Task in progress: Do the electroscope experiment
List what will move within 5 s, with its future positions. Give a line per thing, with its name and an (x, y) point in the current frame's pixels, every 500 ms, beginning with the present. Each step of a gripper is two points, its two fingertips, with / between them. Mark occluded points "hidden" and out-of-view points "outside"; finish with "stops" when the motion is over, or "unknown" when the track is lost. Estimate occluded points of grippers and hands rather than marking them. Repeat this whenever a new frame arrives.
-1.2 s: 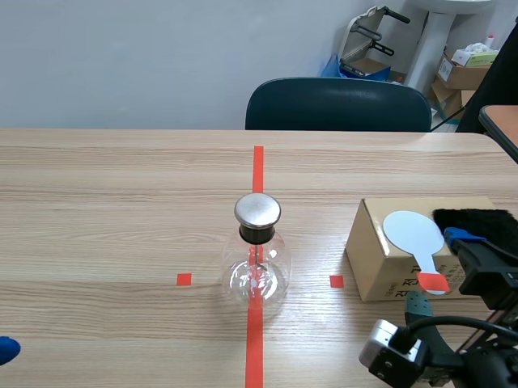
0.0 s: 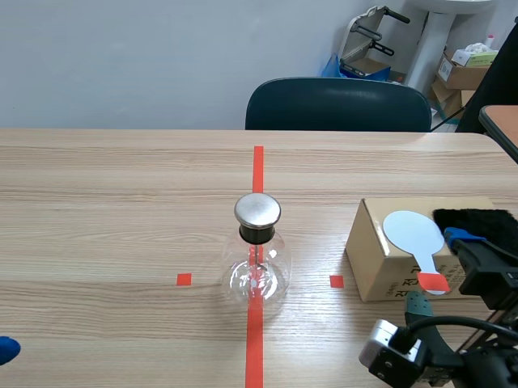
robot's left gripper: (9, 355)/outside (9, 354)/outside (9, 354)/outside (10, 354)/outside (10, 354)/outside (9, 346)/outside (39, 265)/(47, 283) outside/(10, 228) outside outside outside
robot's right gripper: (413, 298)/(451, 243) (413, 298)/(451, 243) (413, 298)/(451, 243) (413, 298)/(451, 243) (413, 298)/(451, 243) (413, 298)/(451, 243) (423, 357)/(478, 299) (413, 201)/outside (310, 179)/(396, 126) (264, 207)/(343, 149) (261, 220)/(336, 157)

